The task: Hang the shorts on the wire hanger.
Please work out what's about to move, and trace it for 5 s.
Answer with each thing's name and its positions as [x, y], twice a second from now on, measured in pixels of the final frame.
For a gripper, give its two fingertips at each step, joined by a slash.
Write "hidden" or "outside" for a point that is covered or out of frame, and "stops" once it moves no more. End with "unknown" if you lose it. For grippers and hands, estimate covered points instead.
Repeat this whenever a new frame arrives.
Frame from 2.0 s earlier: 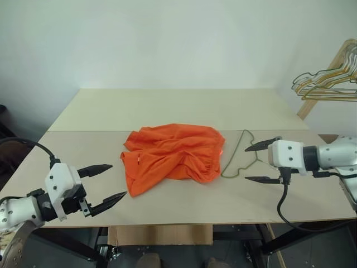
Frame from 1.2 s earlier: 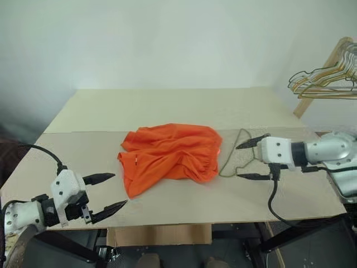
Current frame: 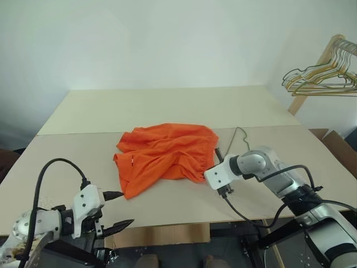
orange shorts: [165, 155] [165, 155] [165, 155] [163, 158] [160, 153] [158, 123] [144, 99] [156, 165] [153, 175] stops
green wire hanger: [238, 154] [237, 154] [237, 154] [236, 153] [236, 153] [236, 152] [227, 148] [228, 151] [230, 151] [232, 151] [233, 151]
left gripper: [124, 194]/[134, 219] [131, 176]/[141, 198] [133, 185]/[140, 197] [124, 192]/[126, 195] [110, 162]/[111, 164] [107, 86]/[109, 88] [73, 81]/[75, 84] [99, 207]/[101, 210] [97, 229]/[99, 235] [108, 212]/[110, 226] [118, 195]/[121, 218]
right gripper: [205, 174]/[206, 179] [203, 177]/[204, 179] [201, 177]/[202, 179] [204, 178]/[204, 180] [206, 157]/[207, 159] [205, 104]/[205, 107] [209, 89]/[209, 91] [197, 167]/[198, 170] [211, 186]/[212, 189] [222, 174]/[221, 179] [233, 161]/[230, 169]

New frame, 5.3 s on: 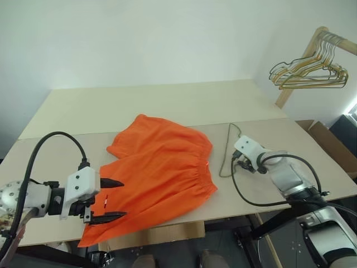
green wire hanger: [234, 151] [239, 151] [237, 150] [235, 151] [227, 130] [204, 107] [188, 107] [172, 106] [170, 109] [166, 107] [162, 106]
left gripper: [124, 185]/[127, 213] [125, 183]/[128, 211] [129, 181]/[133, 209] [134, 182]/[137, 210] [148, 151]/[151, 164] [161, 119]/[163, 121] [158, 110]/[159, 112] [155, 101]/[156, 103] [152, 103]/[153, 105] [145, 102]/[146, 104] [137, 101]/[138, 104]
right gripper: [240, 154]/[236, 162] [236, 148]/[226, 154] [232, 156]/[220, 158] [232, 165]/[227, 166] [226, 150]/[224, 152] [208, 136]/[205, 138] [197, 138]/[195, 140] [187, 140]/[185, 142] [189, 148]/[186, 154] [191, 157]/[189, 164] [192, 166]/[193, 173]

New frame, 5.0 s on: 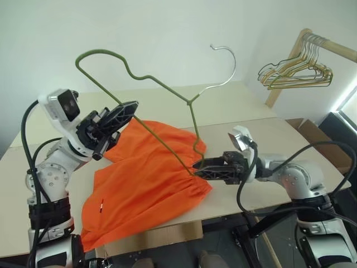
orange shorts: [148, 180] [148, 180] [148, 180] [150, 179] [148, 180] [149, 179] [150, 179] [152, 179] [162, 174] [166, 168] [162, 167]
green wire hanger: [162, 106] [163, 106] [177, 96] [222, 134] [248, 176] [240, 175] [232, 167] [221, 160] [220, 149] [216, 130] [201, 124]
left gripper: [137, 101]/[138, 104] [139, 101]/[140, 104] [152, 125]/[156, 136] [155, 161]/[163, 178] [153, 163]/[160, 183] [151, 168]/[160, 187] [153, 168]/[161, 188] [150, 168]/[158, 187] [150, 167]/[159, 185] [151, 137]/[161, 157] [155, 109]/[160, 132]
right gripper: [192, 166]/[193, 173] [185, 168]/[186, 172] [188, 162]/[188, 164] [224, 183]/[225, 185] [259, 213]/[260, 216] [255, 209]/[255, 212] [250, 200]/[250, 202] [240, 191]/[240, 193] [233, 178]/[233, 180] [225, 164]/[226, 166] [218, 158]/[219, 159]

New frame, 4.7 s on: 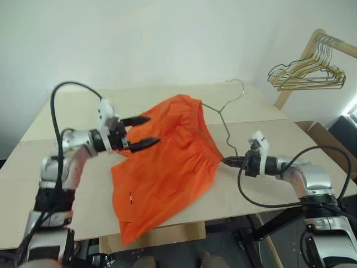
orange shorts: [165, 165] [160, 169] [154, 172] [153, 174] [152, 175] [151, 174] [150, 174] [150, 174] [150, 173] [154, 172] [158, 172]
green wire hanger: [211, 122] [194, 125] [181, 129] [177, 131] [177, 130] [176, 125] [176, 121] [176, 121] [174, 122] [169, 126] [166, 130]
left gripper: [151, 118]/[161, 140] [159, 103]/[160, 127] [163, 99]/[159, 122] [157, 113]/[154, 128] [151, 120]/[154, 125] [149, 117]/[152, 123] [147, 115]/[150, 121] [147, 115]/[150, 121] [145, 115]/[148, 120] [140, 117]/[143, 122] [137, 119]/[139, 125]
right gripper: [221, 160]/[222, 161] [216, 156]/[217, 158] [211, 155]/[212, 157] [210, 154]/[211, 156] [211, 154]/[211, 156] [215, 160]/[213, 165] [219, 166]/[214, 174] [202, 160]/[196, 166] [200, 160]/[199, 162] [207, 155]/[207, 157] [213, 155]/[213, 157]

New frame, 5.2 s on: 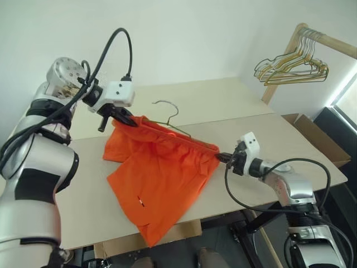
orange shorts: [159, 173] [168, 169] [177, 167] [180, 166] [183, 168] [184, 170] [185, 170] [187, 171] [206, 158] [254, 146] [288, 142]
green wire hanger: [165, 132] [166, 133] [169, 134] [171, 135] [174, 135] [176, 136] [177, 135] [180, 133] [214, 113] [285, 96] [333, 94]
left gripper: [136, 121]/[138, 126] [135, 122]/[137, 128] [139, 125]/[142, 131] [142, 128]/[145, 134] [146, 128]/[148, 134] [148, 127]/[151, 132] [149, 127]/[151, 133] [151, 123]/[153, 133] [141, 84]/[147, 107] [146, 72]/[154, 96] [149, 70]/[159, 91]
right gripper: [215, 155]/[215, 156] [215, 142]/[215, 145] [209, 130]/[209, 133] [204, 132]/[203, 134] [204, 135]/[202, 141] [205, 134]/[200, 149] [203, 136]/[199, 145] [203, 141]/[202, 143] [232, 130]/[231, 132] [287, 117]/[286, 120] [315, 106]/[315, 109]

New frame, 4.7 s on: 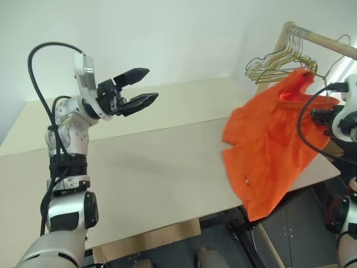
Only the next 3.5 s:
orange shorts: [276, 141] [297, 142] [306, 141] [309, 146] [310, 155] [310, 156] [310, 158] [321, 165]
green wire hanger: [317, 89] [343, 98] [353, 103] [354, 110] hidden hidden hidden hidden
left gripper: [150, 70]/[158, 94] [148, 70]/[160, 89] [150, 78]/[163, 94] [153, 84]/[167, 99] [155, 87]/[167, 106] [158, 91]/[168, 114] [155, 96]/[164, 119] [133, 118]/[146, 137]
right gripper: [311, 112]/[311, 115] [318, 101]/[318, 104] [332, 103]/[331, 105] [340, 111]/[339, 115] [343, 121]/[337, 125] [352, 114]/[342, 118] [354, 69]/[339, 73] [273, 83]/[255, 90]

